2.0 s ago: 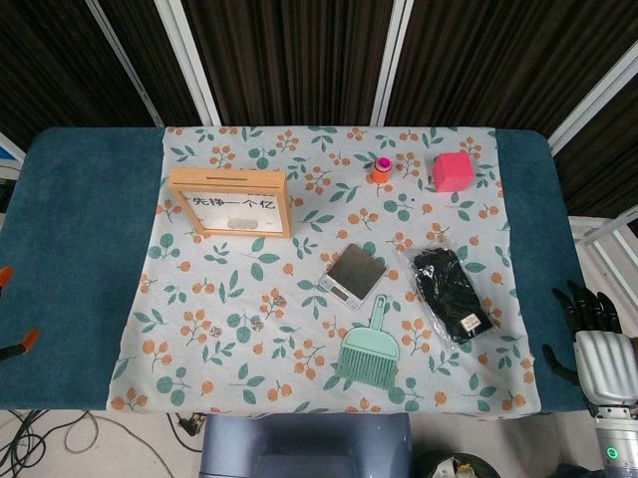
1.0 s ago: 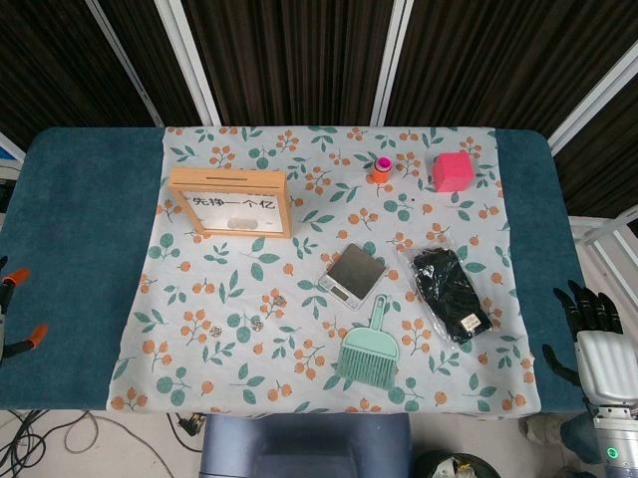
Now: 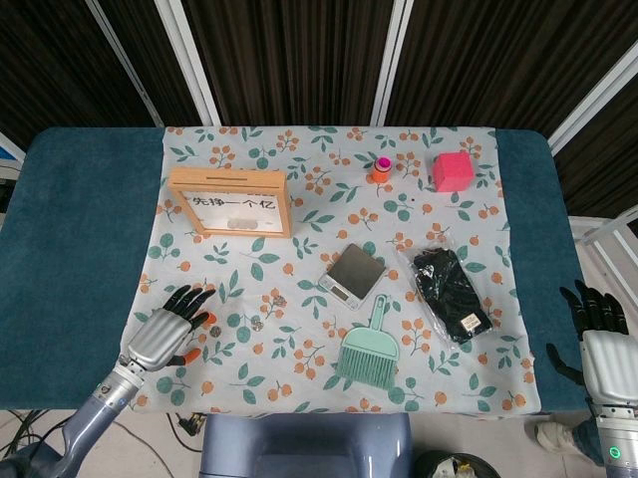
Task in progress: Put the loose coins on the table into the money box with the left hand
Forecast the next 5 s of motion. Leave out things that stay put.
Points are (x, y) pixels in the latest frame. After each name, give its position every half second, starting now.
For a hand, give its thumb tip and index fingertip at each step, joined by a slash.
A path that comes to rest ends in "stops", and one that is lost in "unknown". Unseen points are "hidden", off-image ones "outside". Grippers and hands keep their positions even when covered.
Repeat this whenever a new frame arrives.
silver coin: (215, 332) (215, 332) (215, 332) (213, 334) (212, 333) (213, 328) (218, 322) (221, 318) (228, 313) (224, 291) hidden
left robot hand: (199, 351)/(214, 319) (206, 342)/(219, 319) (209, 340)/(218, 323) (210, 339)/(217, 327) (210, 337)/(214, 331) (209, 331)/(213, 326) (214, 325)/(217, 320) (217, 319)/(219, 314) (225, 314)/(227, 309) (219, 290)/(224, 286) (174, 210)/(180, 206)

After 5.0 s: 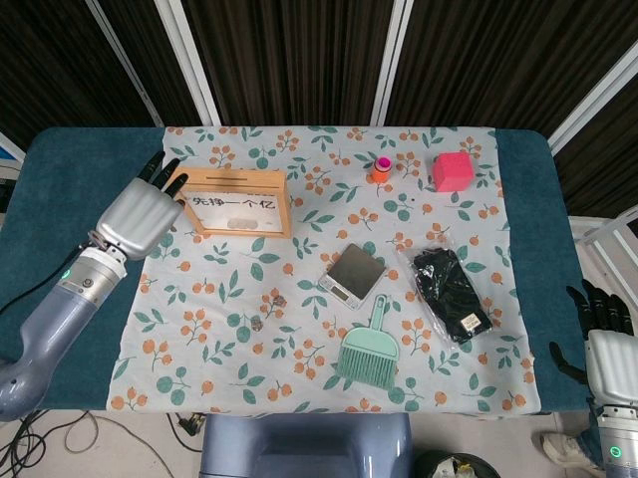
silver coin: hidden hidden (191, 164) (202, 165) (207, 166) (208, 172) (208, 174) (210, 176) (213, 177) (217, 192) (222, 222)
left robot hand: (174, 210)/(180, 206) (171, 164)/(177, 158) (184, 166)/(187, 160) (200, 167)/(201, 163) (206, 168)/(206, 164) (207, 174)/(207, 169) (207, 176)/(207, 171) (209, 178)/(208, 173) (212, 179)/(211, 174) (212, 177)/(216, 169) (212, 171)/(222, 154)
right robot hand: (552, 343)/(568, 287) (556, 341)/(574, 285) (565, 338)/(586, 283) (571, 337)/(594, 282) stops

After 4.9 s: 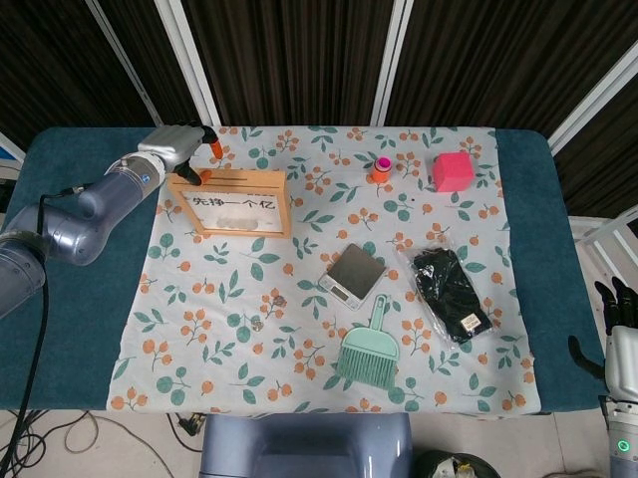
left robot hand: (210, 172)/(220, 157) (219, 166)/(230, 140) (189, 283)/(197, 253) (237, 330)/(250, 303) (254, 334)/(266, 316) (253, 334)/(264, 319) (253, 333)/(259, 323) (253, 332)/(256, 326) (254, 329)/(256, 324) stops

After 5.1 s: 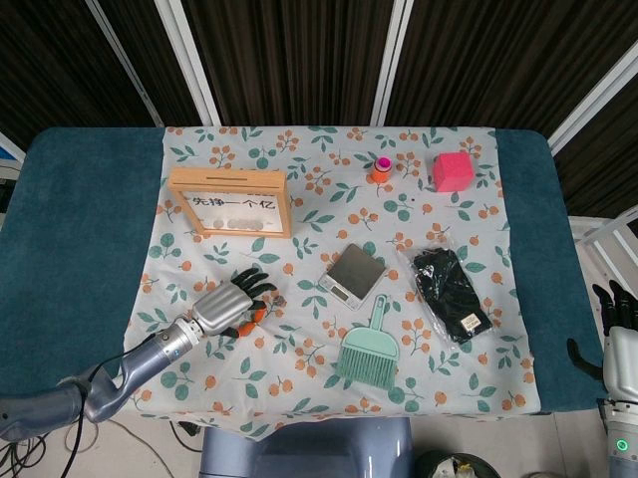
silver coin: (253, 323) (253, 323) (253, 325) (253, 325) (260, 319) (260, 323) (245, 327) (226, 297) (207, 230) (201, 179) (204, 170)
left robot hand: (253, 325)/(256, 320) (253, 325)/(256, 320) (253, 327)/(256, 322) (253, 327)/(256, 322) (259, 321)/(262, 317) (259, 324)/(262, 320) (243, 328)/(247, 324) (225, 299)/(228, 294) (206, 232)/(209, 226) (200, 182)/(203, 175) (203, 172)/(206, 167)

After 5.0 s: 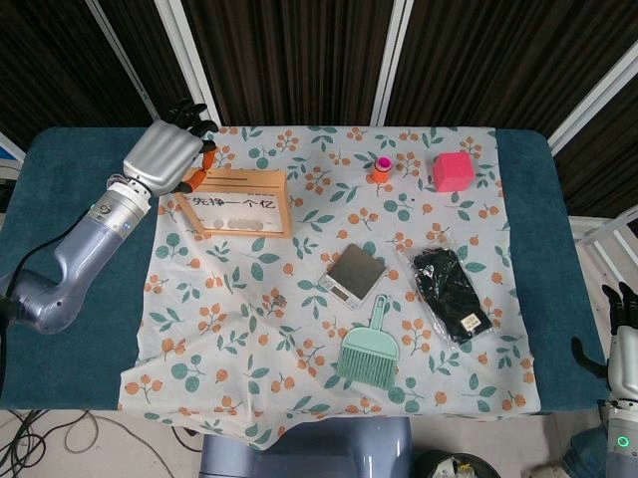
silver coin: (204, 170) (204, 166) (208, 166) (212, 167) (217, 172) (220, 175) (219, 176) (219, 177) (220, 177) (239, 224) (239, 224)
left robot hand: (203, 172)/(206, 167) (203, 168)/(206, 163) (207, 168)/(210, 163) (211, 170)/(214, 164) (216, 174)/(219, 169) (218, 177)/(221, 172) (217, 178)/(221, 173) (217, 179)/(221, 174) (218, 180)/(221, 174) (225, 181)/(229, 166) (217, 212)/(218, 197)

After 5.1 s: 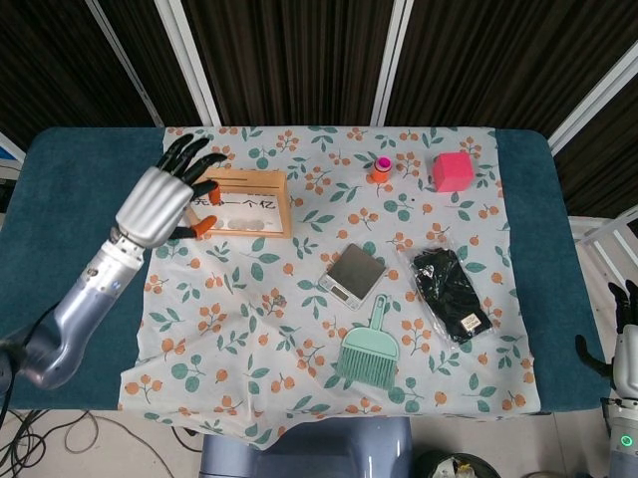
left robot hand: (215, 218)/(215, 203) (230, 277)/(232, 262) (251, 292)/(258, 273) (251, 300)/(259, 282) (235, 307)/(243, 288) (234, 300)/(242, 280) (251, 295)/(259, 273) (265, 304)/(276, 278) (266, 308)/(276, 291) (268, 307)/(278, 291) (268, 307)/(280, 286)

